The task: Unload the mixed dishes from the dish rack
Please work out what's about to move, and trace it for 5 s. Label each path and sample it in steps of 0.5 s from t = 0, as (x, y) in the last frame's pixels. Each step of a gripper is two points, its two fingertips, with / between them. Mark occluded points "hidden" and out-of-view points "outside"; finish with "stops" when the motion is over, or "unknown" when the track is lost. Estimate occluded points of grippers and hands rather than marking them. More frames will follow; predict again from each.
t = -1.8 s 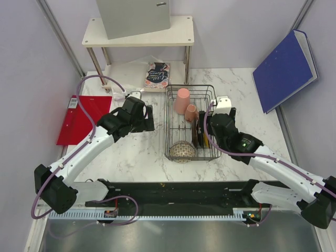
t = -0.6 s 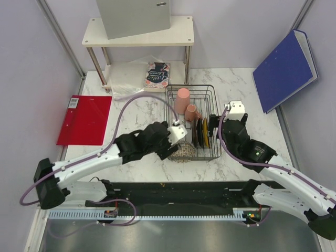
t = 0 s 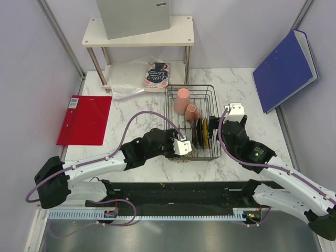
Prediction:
patterned bowl: (182, 152) (182, 152) (181, 152) (179, 152) (181, 151) (184, 145) (182, 134) (185, 122) (189, 118) (188, 122) (184, 123)
robot's left gripper: (178, 133)/(181, 146) (180, 140)/(180, 143) (179, 142)/(179, 143) (178, 141)/(178, 141) (177, 142)/(177, 142) (181, 139)/(181, 139) (173, 133)/(173, 133) (179, 97)/(179, 97) (178, 117)/(178, 117) (175, 119)/(175, 119) (173, 119)/(173, 119)
robot's right gripper: (209, 124)/(230, 124) (208, 126)/(228, 125) (207, 127)/(227, 126) (207, 127)/(227, 126) (206, 128)/(226, 127) (207, 128)/(227, 127) (207, 128)/(227, 127) (207, 118)/(223, 117) (212, 103)/(229, 104) (195, 113)/(209, 112) (193, 119)/(198, 119)

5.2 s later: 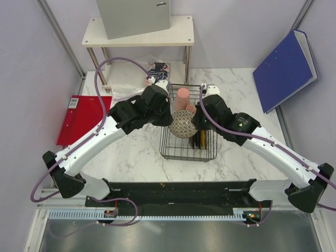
patterned bowl: (183, 124) (221, 100) (239, 100) stops
robot's left gripper: (171, 120)/(173, 120) (141, 108)/(161, 106) (130, 131)/(148, 129) (127, 136)/(145, 133) (131, 137)/(148, 134) (131, 137)/(149, 135) (133, 136)/(150, 133) (137, 136)/(155, 133) (136, 140)/(154, 138) stops
robot's right gripper: (195, 120)/(195, 120) (236, 101)/(236, 101) (250, 107)/(250, 107) (248, 112)/(248, 112) (248, 108)/(249, 108) (240, 106)/(249, 114) (226, 91)/(237, 99) (191, 98)/(208, 98) (175, 99)/(191, 96) (174, 96)/(189, 92) (179, 96)/(191, 94)

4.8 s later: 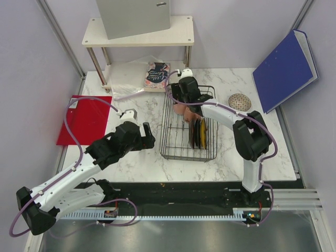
tall pink cup: (181, 101) (183, 97) (177, 112) (170, 117) (162, 121) (162, 122) (152, 101) (144, 97) (142, 105) (142, 104) (141, 102)
robot's left gripper: (137, 140)/(154, 139) (136, 140)/(153, 138) (138, 130)/(152, 129) (147, 127)/(156, 129) (153, 124)/(158, 126) (153, 124)/(153, 124) (148, 93)/(148, 93) (145, 94)/(145, 94) (151, 102)/(151, 102) (150, 100)/(150, 100) (141, 98)/(155, 99)
robot's right gripper: (176, 96)/(188, 93) (181, 89)/(194, 87) (179, 110)/(187, 110) (175, 110)/(177, 110) (170, 115)/(171, 115) (171, 116)/(176, 115) (201, 109)/(220, 113) (212, 117)/(231, 121) (212, 120)/(231, 123) (209, 123)/(228, 125) (207, 123)/(226, 126)

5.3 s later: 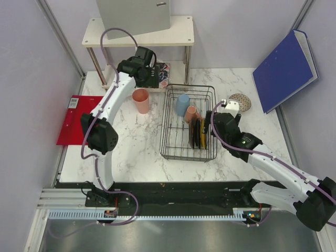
blue cup: (182, 105) (182, 105) (182, 105) (182, 105) (182, 105) (181, 97) (179, 106) (175, 112) (170, 117) (163, 117) (156, 110)
robot's left gripper: (137, 87)/(154, 87) (138, 97)/(158, 98) (127, 125)/(145, 126) (130, 131)/(146, 132) (132, 133)/(148, 134) (133, 132)/(149, 133) (140, 126)/(152, 127) (157, 123)/(164, 125) (160, 122)/(166, 124) (163, 123)/(163, 123) (151, 105)/(151, 105)
robot's right gripper: (206, 123)/(224, 125) (184, 98)/(202, 97) (174, 100)/(191, 97) (177, 99)/(193, 96) (178, 100)/(189, 98) (179, 92)/(191, 90) (185, 98)/(194, 100) (183, 107)/(184, 108) (177, 112)/(178, 113) (174, 115)/(175, 116) (188, 108)/(202, 110)

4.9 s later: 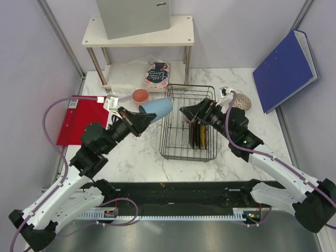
blue cup: (156, 110) hidden (132, 89) (136, 91) (140, 98) hidden (141, 99) stops
small pink mug: (192, 114) (192, 114) (192, 114) (192, 114) (192, 114) (192, 114) (192, 114) (191, 114) (190, 114) (190, 114) (188, 106)
robot's left gripper: (155, 113)/(155, 113) (152, 75)/(152, 75) (139, 87)/(139, 87) (144, 89)/(144, 89) (140, 88)/(149, 88) (156, 84)/(169, 86) (152, 126)/(162, 128) (145, 133)/(154, 134) stops
robot's right gripper: (182, 108)/(193, 109) (199, 116)/(216, 119) (205, 117)/(223, 120) (203, 123)/(220, 125) (202, 123)/(219, 125) (202, 123)/(220, 124) (189, 105)/(208, 104) (184, 111)/(201, 108) (184, 112)/(198, 108) (186, 111)/(197, 109) (184, 99)/(196, 98)

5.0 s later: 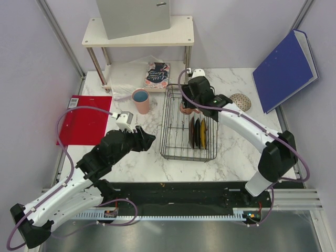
small pink mug: (188, 107) (186, 103) (178, 109) (176, 112) (175, 116) (175, 118) (156, 112) (128, 117) (122, 110) stops
robot's left gripper: (145, 135)/(155, 136) (143, 130)/(157, 129) (158, 120)/(168, 125) (166, 117)/(175, 121) (173, 115)/(178, 118) (177, 118)/(177, 118) (160, 112)/(161, 112) (129, 115)/(129, 115) (128, 104)/(128, 104) (126, 108)/(126, 108) (125, 105)/(127, 104)
robot's right gripper: (185, 101)/(196, 99) (189, 98)/(197, 99) (182, 104)/(183, 105) (182, 107)/(182, 107) (180, 111)/(180, 111) (180, 110)/(180, 111) (190, 103)/(202, 107) (198, 113)/(213, 116) (201, 115)/(216, 118) stops

